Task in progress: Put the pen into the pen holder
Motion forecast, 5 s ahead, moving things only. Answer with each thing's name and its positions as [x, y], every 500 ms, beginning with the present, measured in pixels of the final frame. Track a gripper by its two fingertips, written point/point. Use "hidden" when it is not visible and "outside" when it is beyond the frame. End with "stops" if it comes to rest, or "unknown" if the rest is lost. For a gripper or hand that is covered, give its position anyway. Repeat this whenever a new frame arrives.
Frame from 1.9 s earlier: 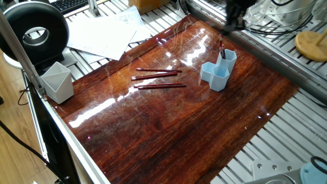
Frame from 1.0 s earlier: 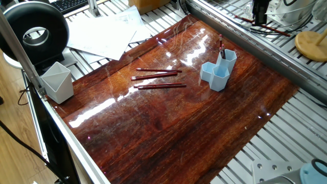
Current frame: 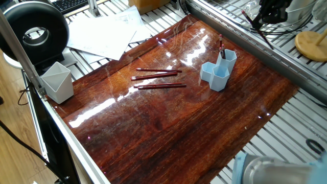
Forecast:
red pencil: [258, 30] [245, 29] [232, 30] [226, 35] [222, 40] [219, 45] [218, 48] [218, 51] [220, 53] [221, 54] [221, 51]
gripper: [254, 27]/[254, 26] [242, 25]/[242, 25] [231, 26]/[231, 26] [225, 33]/[225, 32] [221, 38]/[221, 37] [219, 42]/[219, 41] [218, 45]/[218, 45] [218, 47]/[218, 47] [219, 50]/[219, 50] [220, 50]/[220, 50] [221, 48]/[221, 47]

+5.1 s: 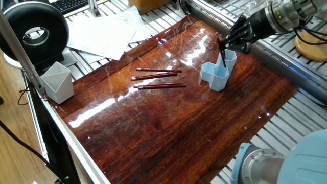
red pencil: [221, 50] [221, 52] [222, 57] [223, 62] [223, 66] [221, 70] [217, 73] stops
gripper: [220, 47]/[220, 47] [221, 50]/[221, 50] [222, 54]/[222, 54] [222, 58]/[222, 58] [223, 62]/[223, 59] [226, 67]/[226, 60] [235, 69]/[235, 64] [248, 71]/[248, 69] [257, 79]/[257, 79] [269, 89]/[269, 89] [271, 91]/[271, 91]

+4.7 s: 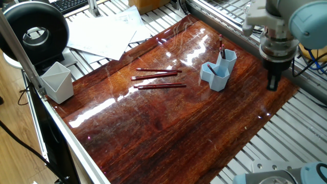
gripper: [271, 89]/[271, 89] [271, 91]/[271, 91] [266, 94]/[266, 93] [262, 94]/[262, 94] [246, 85]/[246, 85] [210, 84]/[210, 83] [205, 85]/[205, 85] [198, 82]/[198, 82] [177, 79]/[177, 79] [173, 85]/[173, 84] [170, 88]/[170, 88]

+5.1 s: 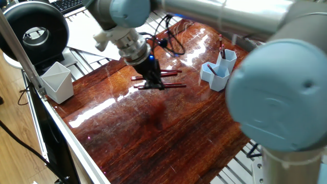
gripper: [164, 88]/[164, 88] [155, 85]/[155, 85] [151, 81]/[151, 81] [149, 81]/[149, 81] [148, 83]/[148, 83] [147, 87]/[147, 87] [146, 92]/[146, 92] [147, 90]/[147, 90] [146, 86]/[147, 85] [146, 82]/[146, 82] [148, 80]/[148, 80]

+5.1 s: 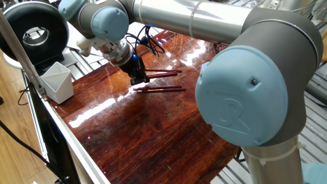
gripper: [148, 81]/[148, 81] [148, 86]/[148, 86] [146, 81]/[146, 81] [145, 77]/[145, 77] [149, 87]/[149, 87] [152, 91]/[152, 91] [152, 93]/[152, 92] [152, 94]/[152, 89] [150, 93]/[149, 85] stops

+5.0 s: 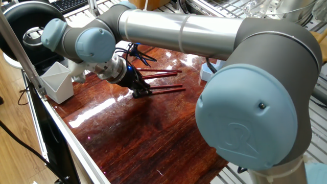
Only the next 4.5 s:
red pencil: [161, 93] [161, 93] [161, 93] [159, 93] [162, 84] [167, 73] [164, 71] [159, 72] [165, 74] [173, 70]
gripper: [150, 93]/[148, 87] [152, 94]/[150, 87] [153, 93]/[152, 92] [150, 93]/[150, 93] [152, 85]/[152, 84] [158, 72]/[158, 71] [154, 69]/[154, 69] [149, 70]/[149, 69] [156, 70]/[156, 70] [165, 67]/[165, 67]

